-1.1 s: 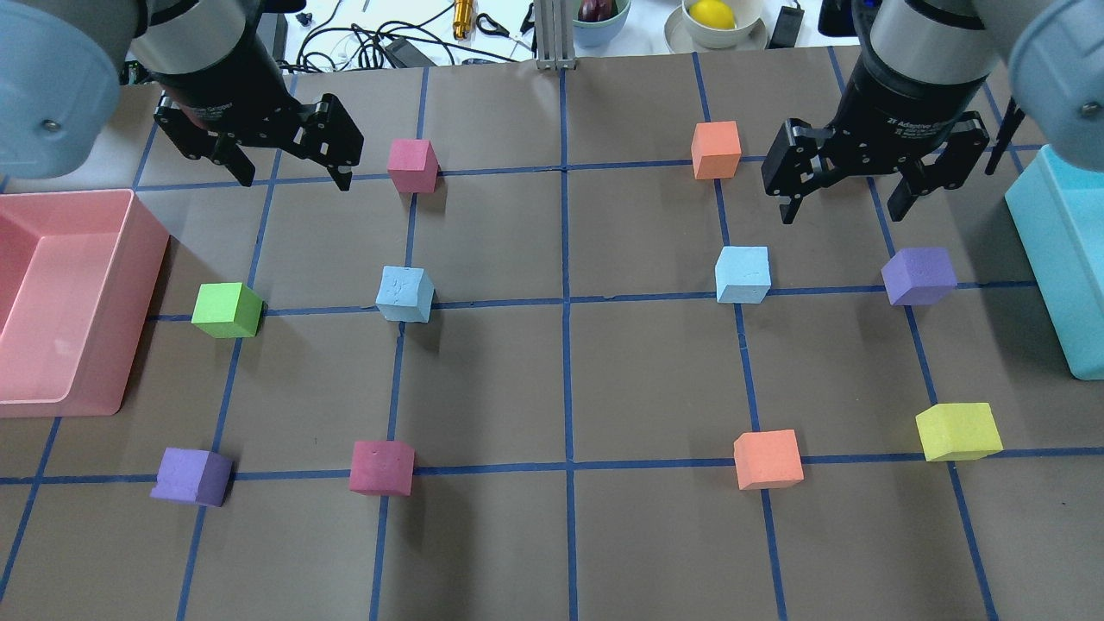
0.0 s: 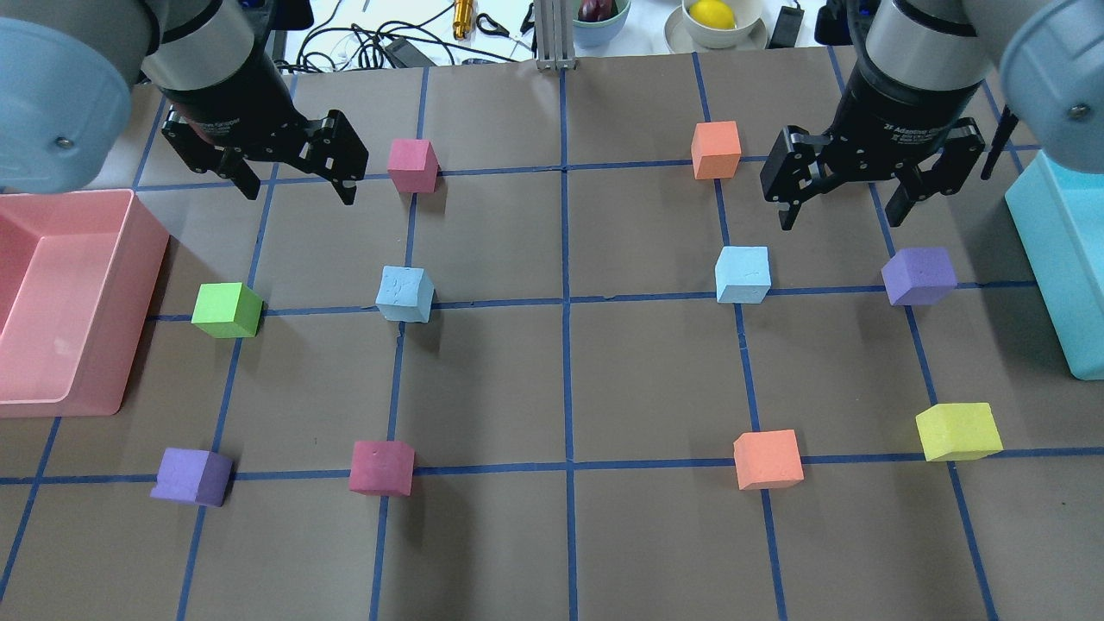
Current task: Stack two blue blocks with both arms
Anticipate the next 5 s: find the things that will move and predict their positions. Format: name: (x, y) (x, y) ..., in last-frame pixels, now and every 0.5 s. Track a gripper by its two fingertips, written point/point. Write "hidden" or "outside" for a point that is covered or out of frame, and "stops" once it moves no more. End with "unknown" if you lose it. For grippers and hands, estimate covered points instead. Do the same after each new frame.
light blue block: (405, 293) (405, 293) (405, 293) (405, 293) (405, 293) (405, 294) (404, 295) (403, 293) (402, 290) (402, 280) (404, 262)
light blue block: (742, 274) (742, 274) (742, 274) (742, 274) (742, 274) (727, 265) (712, 256) (667, 264) (610, 278) (576, 287) (571, 290)
robot's left gripper: (263, 195)/(350, 199) (286, 210)/(366, 214) (334, 250)/(401, 254) (361, 287)/(422, 290) (369, 293)/(427, 297) (372, 295)/(430, 299) (380, 298)/(427, 301) (390, 300)/(422, 302) (388, 297)/(419, 299) (386, 286)/(418, 288) (387, 255)/(419, 257)
robot's right gripper: (788, 222)/(885, 219) (767, 220)/(853, 218) (737, 216)/(806, 216) (724, 235)/(787, 236) (720, 255)/(781, 255) (723, 271)/(775, 272) (711, 258)/(749, 260) (621, 264)/(659, 265) (571, 279)/(608, 279) (559, 286)/(595, 286) (552, 288)/(588, 289)

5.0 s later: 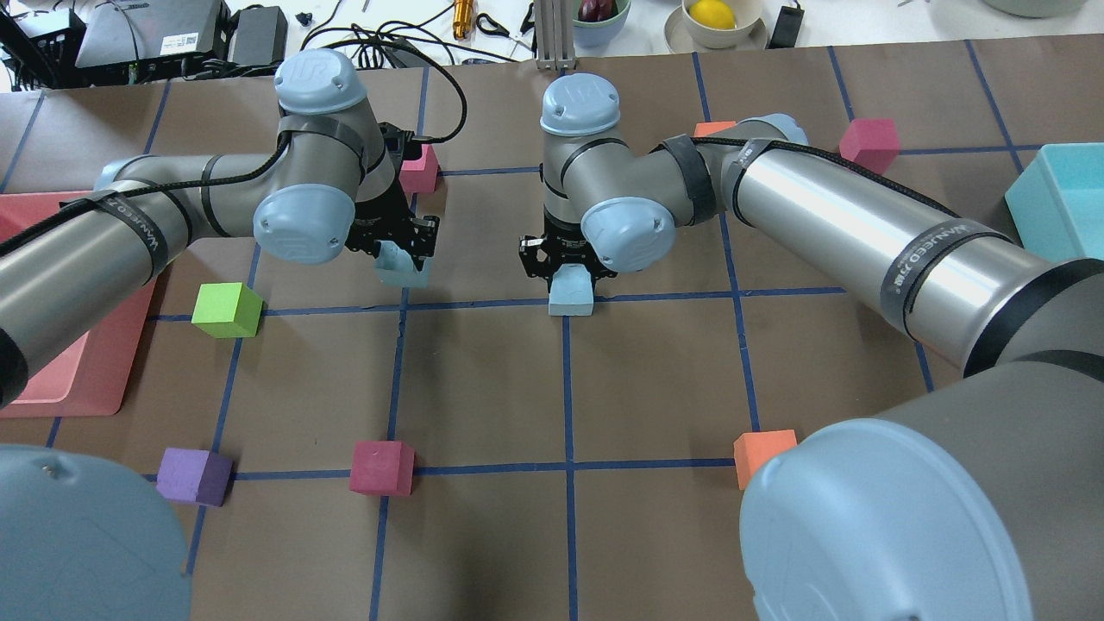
light blue block: (404, 262) (403, 232) (411, 228) (461, 244) (517, 262) (558, 273) (568, 273) stops
robot's left gripper: (387, 255)/(419, 257) (386, 235)/(420, 237) (394, 231)/(428, 234) (439, 245)/(473, 246) (508, 268)/(543, 264) (542, 277)/(576, 272) (551, 278)/(585, 272) (550, 280)/(584, 274) (543, 281)/(592, 272) (535, 261)/(594, 250) (435, 219)/(508, 215)
robot's right gripper: (552, 288)/(588, 289) (546, 287)/(596, 288) (555, 257)/(616, 258) (660, 203)/(731, 205) (734, 226)/(819, 226) (750, 228)/(838, 227) (760, 245)/(851, 243) (774, 245)/(865, 240) (783, 241)/(877, 236) stops

